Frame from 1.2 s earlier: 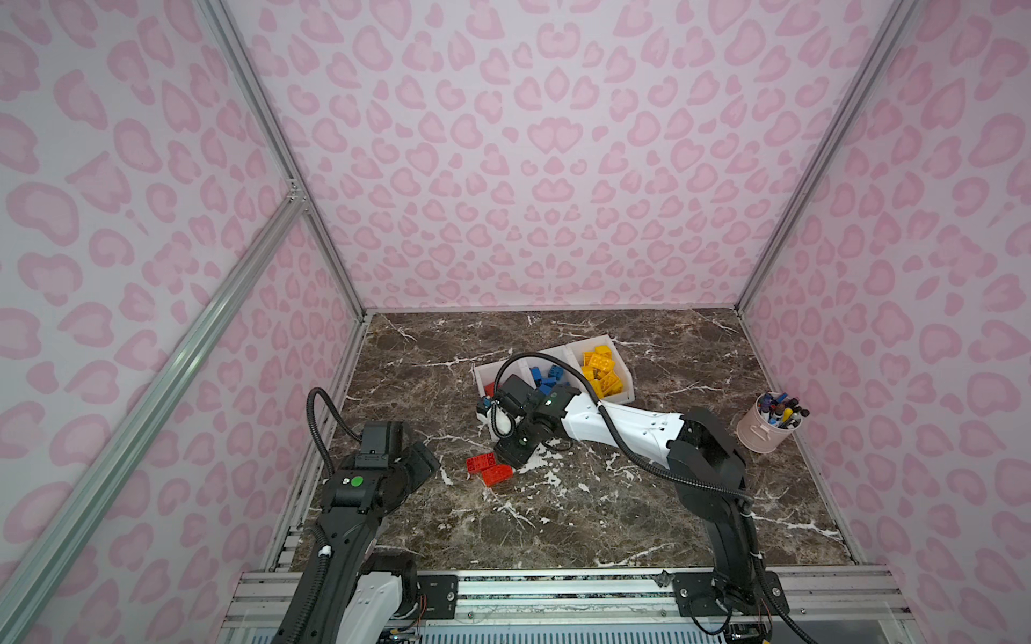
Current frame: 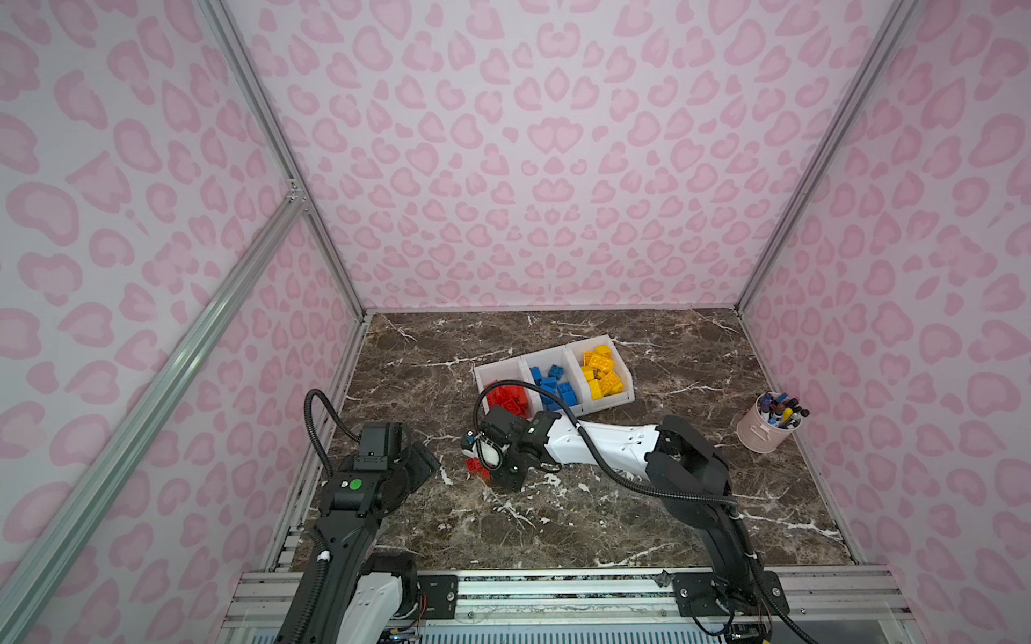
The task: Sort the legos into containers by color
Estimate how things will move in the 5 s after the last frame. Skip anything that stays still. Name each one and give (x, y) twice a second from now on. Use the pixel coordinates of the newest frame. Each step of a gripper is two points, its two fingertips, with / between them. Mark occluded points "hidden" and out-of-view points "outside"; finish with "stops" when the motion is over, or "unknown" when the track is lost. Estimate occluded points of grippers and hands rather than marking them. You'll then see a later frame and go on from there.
red lego brick: (478, 465) (480, 460) (480, 460) hidden hidden hidden hidden (492, 465) (496, 465) (502, 464) (504, 460)
robot's left gripper: (404, 486)/(432, 458) (413, 479)/(438, 456) (436, 463)/(467, 452) (463, 445)/(493, 450) (468, 450)/(495, 458) (480, 455)/(499, 460) (487, 448)/(499, 450) (475, 454)/(501, 451) (478, 472)/(503, 459) (486, 463)/(508, 452) (493, 435)/(518, 427)
robot's right gripper: (498, 480)/(503, 470) (502, 388)/(511, 381) (519, 378)/(539, 368) (577, 394)/(599, 388) (584, 398)/(606, 394) (584, 398)/(605, 394) (584, 398)/(606, 393) (586, 400)/(608, 396) (585, 406)/(607, 402) stops

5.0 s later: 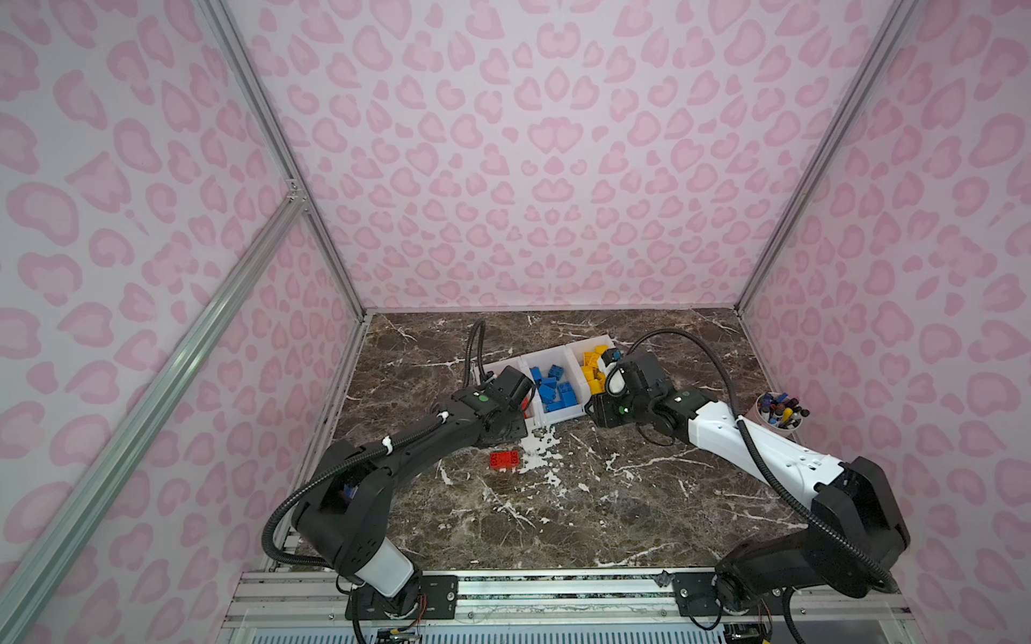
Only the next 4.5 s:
red lego brick: (504, 460) (504, 460) (499, 472) (500, 475) hidden (515, 411) stops
robot's left gripper: (493, 435)/(518, 427) (503, 437)/(528, 437) (492, 464)/(516, 464) (487, 482)/(511, 480) (506, 455)/(518, 455) (501, 392)/(524, 389) (445, 379)/(486, 368) (375, 409)/(413, 392) (392, 401)/(429, 393) (402, 396)/(440, 394)
robot's right gripper: (586, 409)/(607, 404) (588, 411)/(609, 407) (588, 412)/(609, 407) (587, 412)/(608, 407) (588, 412)/(609, 407) (599, 408)/(622, 404) (670, 388)/(712, 399) (707, 410)/(751, 424) (693, 404)/(735, 414) (684, 388)/(725, 394)

